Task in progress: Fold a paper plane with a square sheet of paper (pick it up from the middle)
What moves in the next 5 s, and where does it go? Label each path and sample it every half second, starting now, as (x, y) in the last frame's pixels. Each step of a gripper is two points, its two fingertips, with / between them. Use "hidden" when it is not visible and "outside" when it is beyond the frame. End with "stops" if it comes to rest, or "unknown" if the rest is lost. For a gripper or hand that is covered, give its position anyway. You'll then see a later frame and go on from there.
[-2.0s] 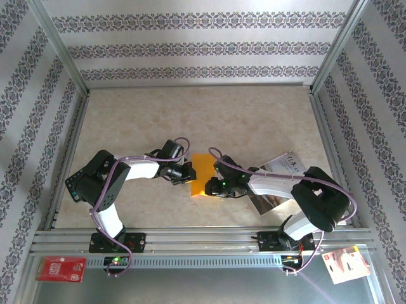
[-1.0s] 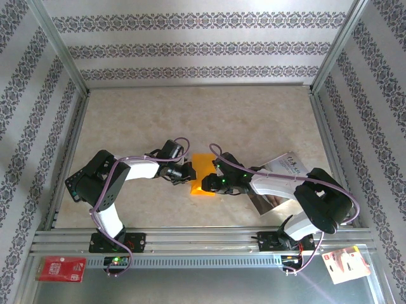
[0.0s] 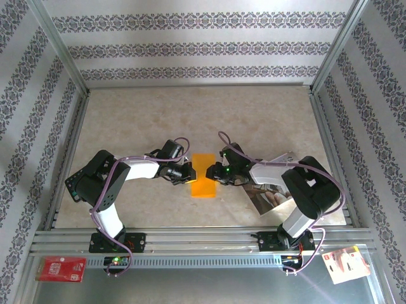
robot's left gripper: (196, 180)/(196, 180) (195, 179)/(198, 178) (200, 181)/(211, 186) (203, 187)/(211, 195) (207, 189)/(208, 189) (208, 193)/(208, 193) (209, 192)/(209, 192) (206, 188)/(206, 188) (203, 186)/(203, 186) stops
robot's right gripper: (207, 176)/(212, 178) (210, 175)/(210, 176) (210, 175)/(210, 176) (210, 176)/(210, 176) (210, 176)/(210, 176) (217, 166)/(222, 171) (210, 167)/(213, 169) (211, 171)/(213, 172) stops

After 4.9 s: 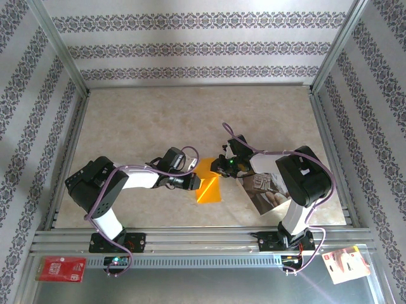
robot's right gripper: (210, 171)/(213, 172) (210, 171)/(213, 172) (210, 171)/(213, 172) (209, 170)/(213, 172) (211, 165)/(214, 167) (204, 179)/(206, 180) (207, 183)/(208, 183) (208, 180)/(209, 181) (212, 178)/(213, 179) (217, 173)/(218, 173) (205, 183)/(206, 184)

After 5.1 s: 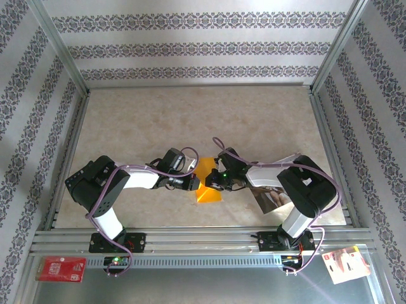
robot's left gripper: (200, 186)/(200, 186) (200, 186)/(200, 186) (200, 186)/(200, 186) (200, 186)/(200, 186) (194, 182)/(198, 183) (208, 190)/(208, 190) (206, 194)/(206, 194) (206, 196)/(206, 196) (205, 196)/(205, 196) (202, 200)/(202, 200) (199, 203)/(199, 203)

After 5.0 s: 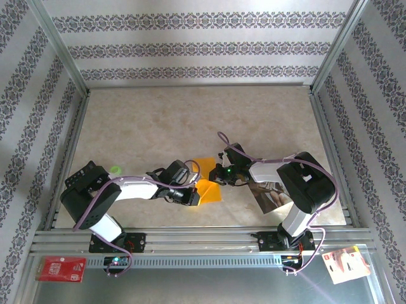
robot's left gripper: (199, 203)/(199, 203) (203, 193)/(203, 193) (203, 194)/(203, 194) (202, 195)/(202, 195) (202, 195)/(202, 195) (202, 195)/(202, 195) (201, 195)/(201, 195) (201, 195)/(201, 195) (202, 195)/(202, 195) (202, 194)/(202, 194) (204, 190)/(206, 191)
robot's right gripper: (209, 180)/(210, 180) (209, 180)/(210, 180) (209, 180)/(210, 180) (211, 180)/(211, 181) (210, 190)/(210, 190) (206, 191)/(206, 191) (205, 191)/(205, 191) (210, 186)/(210, 186) (216, 179)/(216, 179) (211, 179)/(211, 179) (212, 179)/(212, 179)

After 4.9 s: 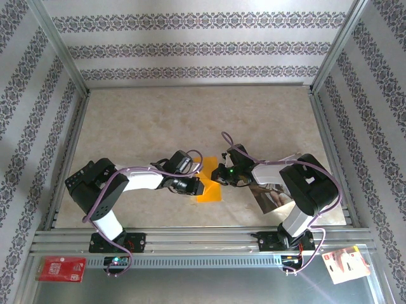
robot's left gripper: (202, 193)/(203, 193) (211, 186)/(211, 186) (211, 189)/(211, 189) (208, 192)/(208, 192) (203, 198)/(203, 198) (205, 183)/(205, 183) stops
robot's right gripper: (212, 179)/(212, 179) (212, 179)/(212, 179) (212, 179)/(212, 179) (211, 180)/(211, 180) (211, 180)/(211, 180) (211, 179)/(211, 180) (214, 178)/(215, 179) (219, 193)/(225, 195) (219, 195)/(225, 196) (215, 194)/(220, 196) (212, 192)/(219, 193)

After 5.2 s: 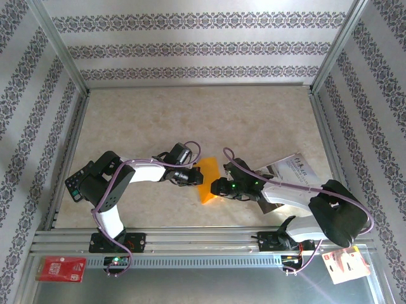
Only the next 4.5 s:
orange paper sheet: (208, 179) (208, 180) (212, 176) (216, 172) (216, 172) (209, 178) (204, 182) stops
robot's left gripper: (203, 183)/(203, 183) (203, 183)/(203, 183) (203, 183)/(203, 183) (204, 166)/(210, 165) (177, 154)/(183, 150) (183, 162)/(187, 159) (201, 164)/(202, 163) (201, 168)/(203, 167) stops
robot's right gripper: (212, 190)/(218, 192) (214, 191)/(219, 193) (220, 192)/(220, 192) (226, 180)/(226, 180) (210, 185)/(210, 185) (199, 194)/(199, 194) (199, 195)/(199, 195) (199, 196)/(202, 195) (200, 193)/(203, 192) (203, 189)/(204, 189)

